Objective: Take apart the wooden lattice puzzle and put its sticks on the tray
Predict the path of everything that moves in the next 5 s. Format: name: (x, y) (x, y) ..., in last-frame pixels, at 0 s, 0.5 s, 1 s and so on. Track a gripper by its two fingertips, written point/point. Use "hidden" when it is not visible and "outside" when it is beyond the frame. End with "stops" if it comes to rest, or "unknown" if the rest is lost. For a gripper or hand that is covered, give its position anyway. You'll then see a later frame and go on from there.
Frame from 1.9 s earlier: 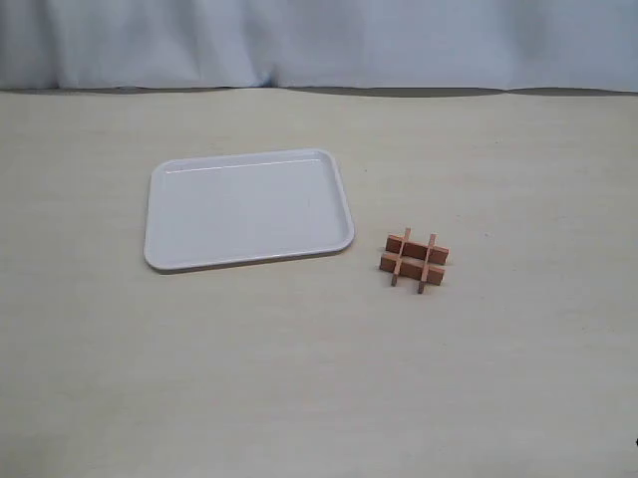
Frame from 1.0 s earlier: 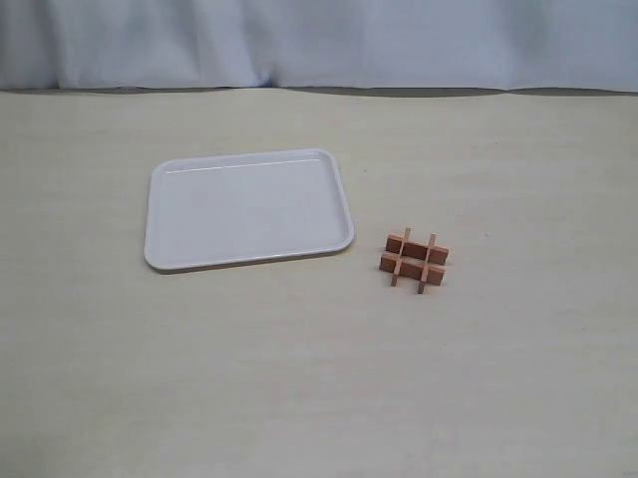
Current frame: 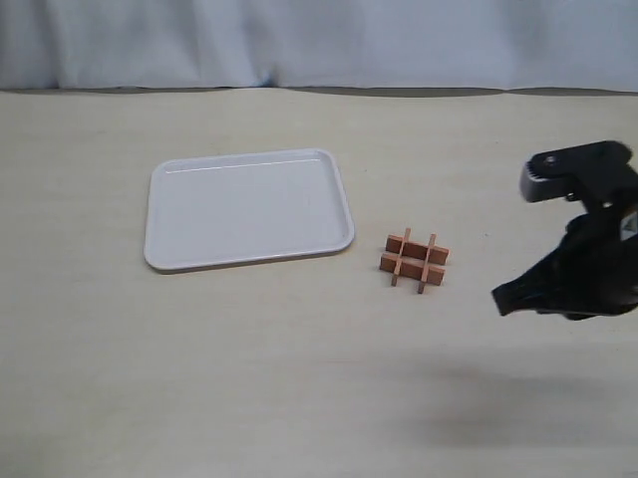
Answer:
robot's right gripper: (539, 301)/(543, 300) (430, 270)/(435, 270) (412, 338)/(416, 337) (451, 376)/(455, 374) (402, 299)/(406, 298) (399, 282)/(429, 274) (389, 278)/(418, 276) (412, 282)/(441, 280) (405, 281)/(434, 283) (415, 281)/(443, 284) (425, 279)/(431, 280)

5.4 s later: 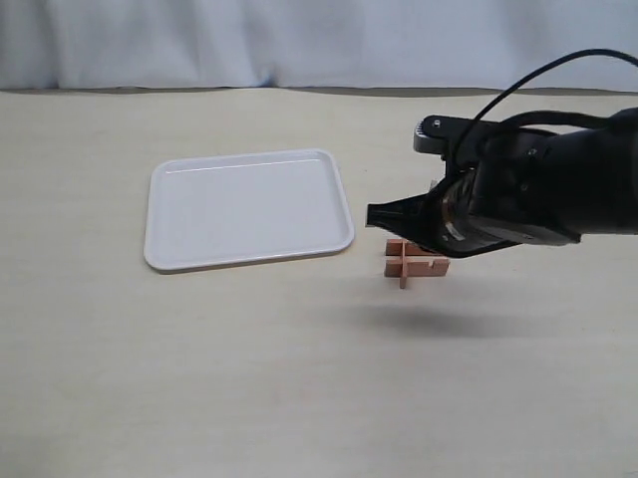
notched wooden stick: (434, 209) (355, 197) (292, 192) (290, 205) stops
robot's right gripper: (428, 235)/(434, 235) (305, 203)/(311, 203) (298, 211)/(303, 211) (295, 200)/(337, 197) (343, 212)/(392, 200) (387, 300)/(441, 290) (381, 299)/(431, 296) (380, 289)/(427, 285) (389, 274)/(417, 273) (391, 284)/(418, 283) (401, 279)/(407, 279)

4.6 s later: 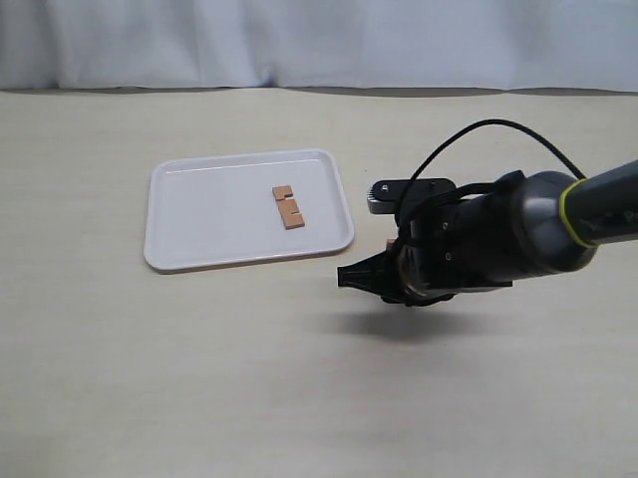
notched wooden stick: hidden hidden (381, 205) (288, 179) (210, 196) (218, 214) (225, 231) stops
robot's right gripper: (391, 282)/(418, 281) (401, 276)/(406, 276) (381, 233)/(387, 232) (286, 208)/(292, 208) (212, 221)/(217, 221) (193, 204)/(244, 205) (388, 235)/(444, 212) (372, 293)/(449, 278) (368, 289)/(442, 279) (360, 275)/(434, 271) (379, 286)/(451, 278)

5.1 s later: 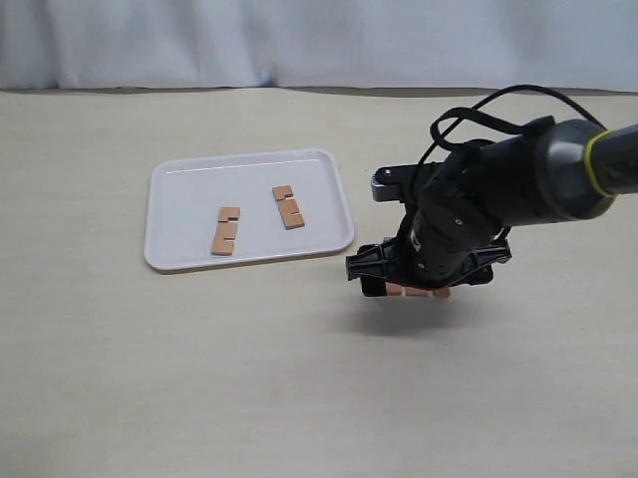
notched wooden stick: (417, 286) (417, 286) (414, 286) (412, 286) (410, 287) (396, 277) (352, 221) (284, 202) (278, 231) (281, 237) (281, 237)
robot's right gripper: (375, 288)/(448, 280) (369, 287)/(446, 282) (369, 284)/(445, 278) (371, 284)/(447, 278) (371, 284)/(439, 279) (375, 284)/(437, 279) (373, 235)/(439, 230) (228, 185)/(291, 177) (227, 195)/(295, 184) (339, 231)/(408, 208) (387, 247)/(458, 240)

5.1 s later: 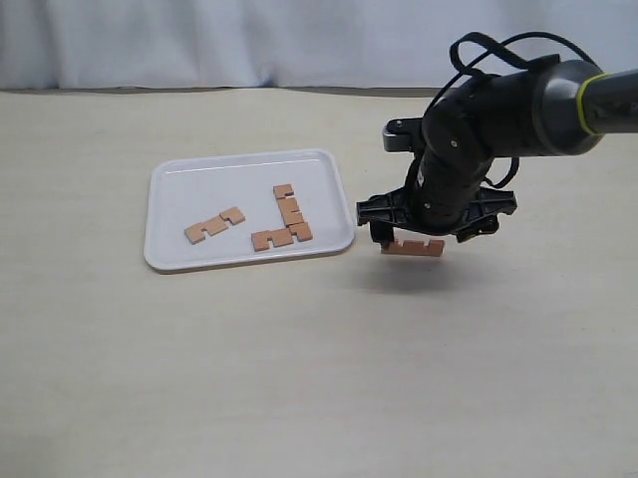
notched wooden stick: (413, 247) (413, 247) (411, 247) (347, 208) (275, 207) (245, 231) stops
robot's right gripper: (384, 242)/(455, 237) (378, 243)/(447, 240) (379, 243)/(439, 243) (331, 199)/(392, 191) (215, 196)/(273, 184) (213, 172)/(287, 159) (518, 183)/(523, 183) outside outside outside outside

